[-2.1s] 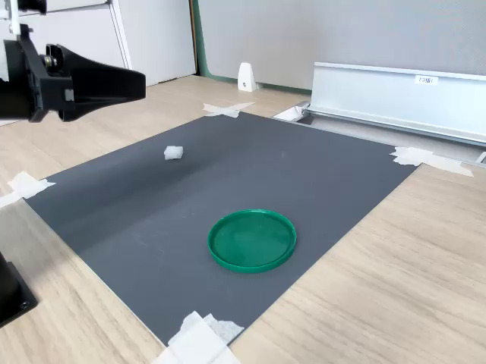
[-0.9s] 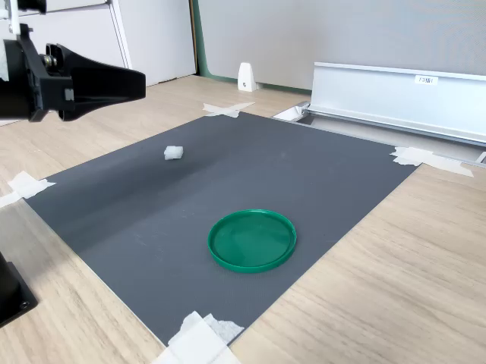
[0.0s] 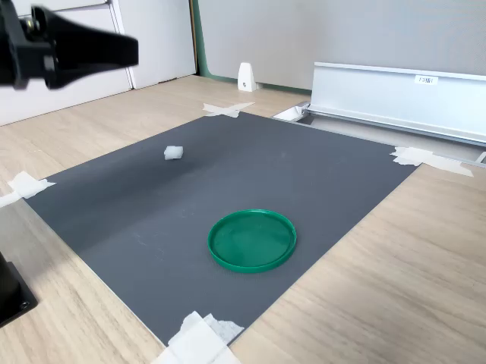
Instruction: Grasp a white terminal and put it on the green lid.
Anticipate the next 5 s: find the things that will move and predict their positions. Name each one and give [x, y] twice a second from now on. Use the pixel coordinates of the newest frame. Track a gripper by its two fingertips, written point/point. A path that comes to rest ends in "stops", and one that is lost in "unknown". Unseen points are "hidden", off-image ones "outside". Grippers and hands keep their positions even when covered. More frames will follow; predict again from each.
gripper: [131, 46]/[131, 46] [167, 55]/[167, 55] [183, 93]/[183, 93] [165, 108]/[193, 115] [138, 104]/[171, 110] [155, 130]/[186, 137] [159, 129]/[190, 138] [151, 131]/[181, 139] [153, 141]/[183, 148] [156, 145]/[186, 152] [161, 148]/[190, 155]

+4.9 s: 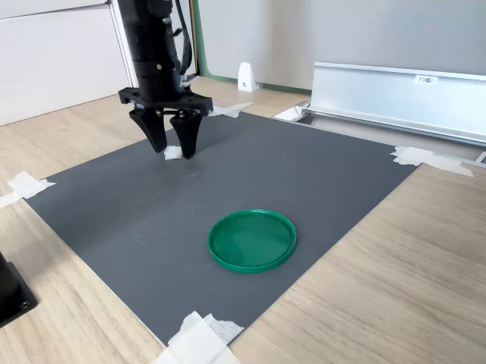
white terminal connector: [174, 152] [174, 152] [166, 147] [204, 143] [225, 205] [247, 223] [253, 230] [257, 239] stops
gripper: [160, 145]/[190, 153] [162, 148]/[189, 155] [164, 143]/[179, 147] [204, 134]/[220, 139] [231, 196]/[250, 208] [253, 212]/[273, 223] [249, 210]/[275, 226] [244, 210]/[282, 232] [262, 155]/[270, 159] outside [154, 36]/[154, 36]

